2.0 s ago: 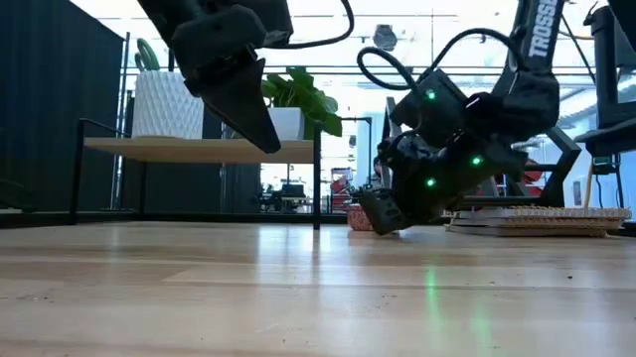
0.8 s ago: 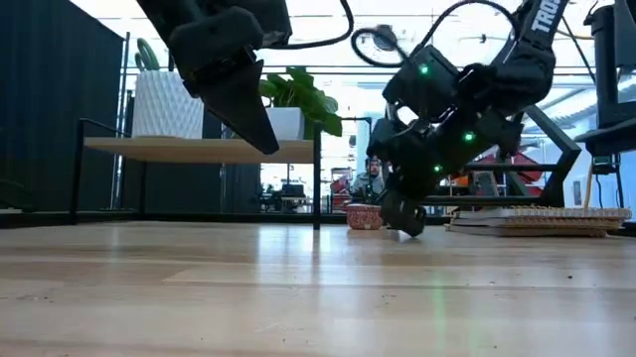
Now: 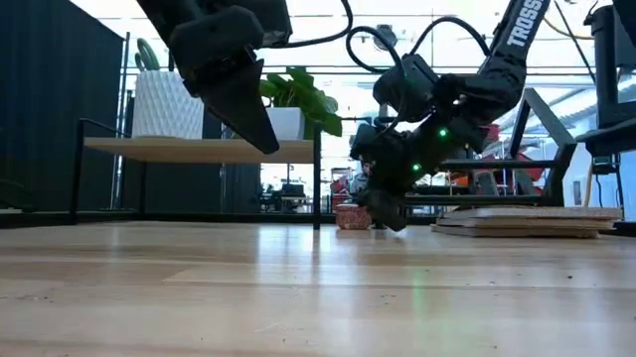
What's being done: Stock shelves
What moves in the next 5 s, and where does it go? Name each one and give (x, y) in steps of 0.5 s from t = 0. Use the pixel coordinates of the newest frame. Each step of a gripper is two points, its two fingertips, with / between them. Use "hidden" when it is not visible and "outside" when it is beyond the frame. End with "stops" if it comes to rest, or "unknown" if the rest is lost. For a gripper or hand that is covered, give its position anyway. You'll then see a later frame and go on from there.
left gripper: (275, 151)/(268, 153) (275, 151)/(268, 153) (275, 151)/(268, 153) (276, 150)/(269, 152) (276, 150)/(269, 152) (276, 150)/(269, 152) (276, 150)/(269, 152) (276, 150)/(269, 152) (279, 148)/(272, 150) (284, 144)/(276, 147) (289, 141)/(280, 145)
right gripper: (396, 230)/(376, 220) (409, 212)/(383, 205) (444, 160)/(437, 154) (465, 170)/(455, 164) (486, 181)/(473, 175) (498, 186)/(484, 180) (498, 185)/(484, 179) (493, 183)/(480, 168) (499, 187)/(483, 169) (513, 196)/(490, 180) (526, 217)/(501, 193)

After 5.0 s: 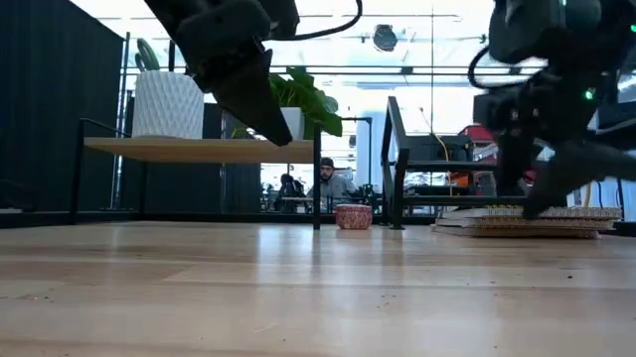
olive green spiral notebook: (532, 213) (530, 213) (528, 205) (529, 184) (497, 141) (461, 95) (450, 45) (428, 100) (422, 129) (418, 147) (418, 149)
left gripper: (289, 141)/(280, 145) (290, 141)/(281, 145) (290, 141)/(281, 145) (288, 143)/(279, 147) (287, 143)/(279, 147) (292, 91)/(283, 97) (293, 49)/(283, 63) stops
right gripper: (526, 217)/(501, 193) (519, 231)/(505, 202) (512, 216)/(510, 191) (506, 171)/(511, 150) (475, 101)/(483, 84) (456, 56)/(464, 42) (460, 6)/(467, 0) (433, 75)/(427, 68) (423, 105)/(417, 98) (417, 122)/(410, 116) (417, 122)/(410, 116)

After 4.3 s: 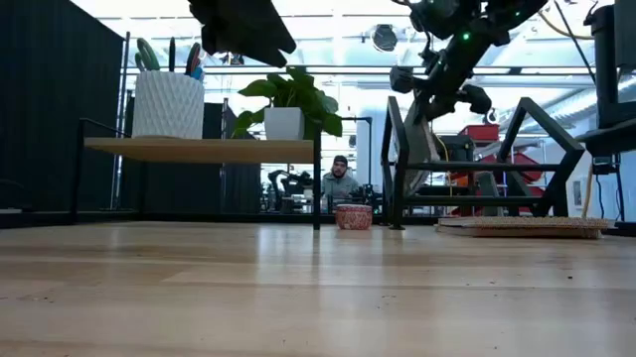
black metal book rack: (481, 171) (481, 170) (482, 170) (482, 170) (477, 169) (472, 168) (468, 167) stops
olive green spiral notebook: (418, 146) (418, 148) (418, 150) (418, 153) (411, 151) (403, 149) (398, 148) stops
left gripper: (293, 49)/(283, 63) (293, 49)/(283, 63) (293, 49)/(283, 63) (293, 50)/(283, 63) (293, 50)/(283, 63) (293, 50)/(283, 63) (293, 50)/(283, 63) (294, 50)/(284, 64) (295, 51)/(285, 66) (295, 54)/(285, 69) (296, 61)/(286, 75)
right gripper: (417, 122)/(410, 116) (417, 122)/(410, 116) (417, 123)/(410, 117) (416, 123)/(409, 117) (409, 124)/(402, 118) (402, 125)/(395, 119) (400, 124)/(393, 116) (425, 105)/(417, 96) (464, 131)/(464, 111) (492, 164)/(490, 148) (508, 178)/(495, 167)

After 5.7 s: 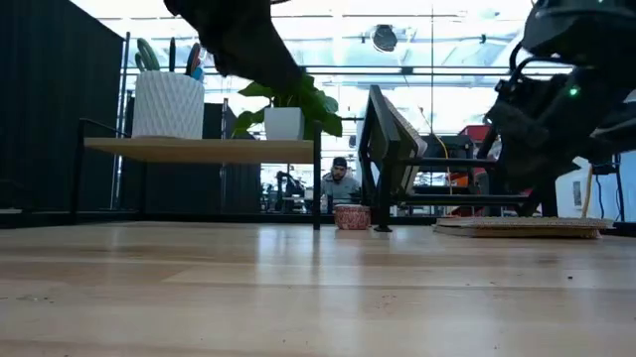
pink spiral notebook: (524, 222) (492, 230) (467, 236) (466, 237) (466, 238) (465, 239) (465, 239) (496, 245) (508, 248) stops
cream spiral notebook: (517, 231) (505, 231) (495, 231) stops
left gripper: (302, 79)/(291, 91) (313, 74)/(302, 88) (324, 76)/(314, 90) (341, 105)/(332, 115) (358, 133)/(349, 141) (371, 161)/(362, 166) (378, 219)/(366, 222) (401, 182)/(394, 204) (416, 136)/(411, 164) (407, 181)/(404, 205) (418, 212)/(407, 225)
right gripper: (512, 192)/(499, 181) (471, 214)/(459, 201) (444, 231)/(433, 217) (470, 227)/(460, 213) (496, 223)/(487, 210) (523, 207)/(511, 200) (562, 230)/(525, 222) (614, 223)/(562, 217) (631, 219)/(569, 210) (633, 257)/(571, 243) (620, 263)/(560, 233)

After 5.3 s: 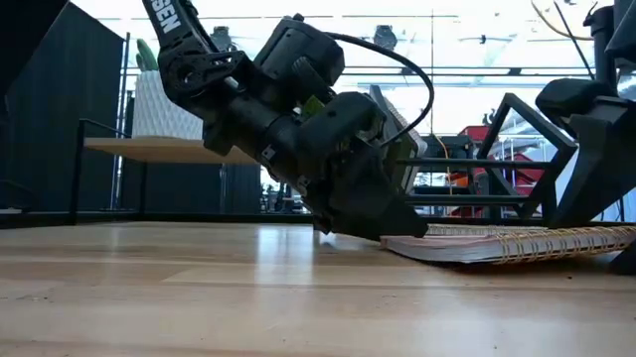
pink spiral notebook: (513, 244) (517, 234) (519, 214) (523, 160) (502, 85) (479, 43) (459, 55) (433, 102) (419, 135) (416, 146) (416, 148)
left gripper: (425, 231)/(409, 238) (425, 232)/(405, 240) (424, 220)/(404, 232) (408, 155)/(389, 184) (360, 86)/(351, 105) (342, 45)/(334, 67) (340, 36)/(331, 60) (340, 33)/(332, 57) stops
right gripper: (612, 267)/(553, 227) (598, 264)/(555, 213) (572, 247)/(572, 197) (551, 167)/(559, 142) (492, 60)/(504, 45) (474, 22)/(482, 11) (455, 42)/(459, 31) (428, 92)/(425, 82) (415, 120)/(410, 111) (417, 127)/(408, 120) (423, 126)/(408, 123)

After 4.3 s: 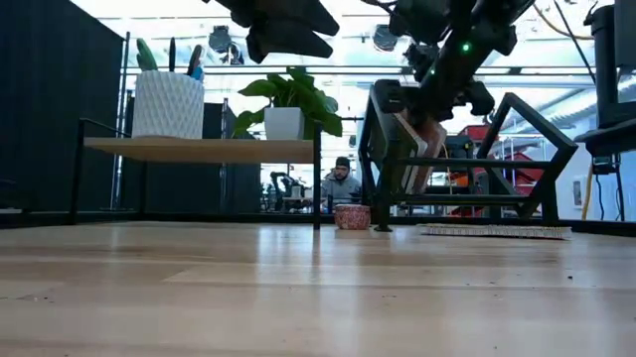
cream spiral notebook: (495, 231) (495, 231) (495, 231) (495, 231) (495, 231) (495, 231) (490, 235) (504, 240) (511, 242) stops
left gripper: (338, 30)/(331, 54) (338, 29)/(331, 53) (339, 29)/(331, 53) (339, 29)/(331, 53) (340, 28)/(332, 52) (340, 27)/(333, 51) (340, 26)/(332, 51) (340, 25)/(333, 50) (343, 31)/(336, 55) (357, 65)/(348, 85) (379, 125)/(369, 138)
right gripper: (414, 127)/(408, 119) (420, 126)/(408, 122) (426, 126)/(407, 125) (420, 100)/(404, 101) (463, 115)/(451, 108) (525, 217)/(502, 197) (512, 229)/(496, 216) (525, 222)/(515, 214) (528, 183)/(520, 175) (538, 159)/(524, 155) (560, 162)/(528, 165)

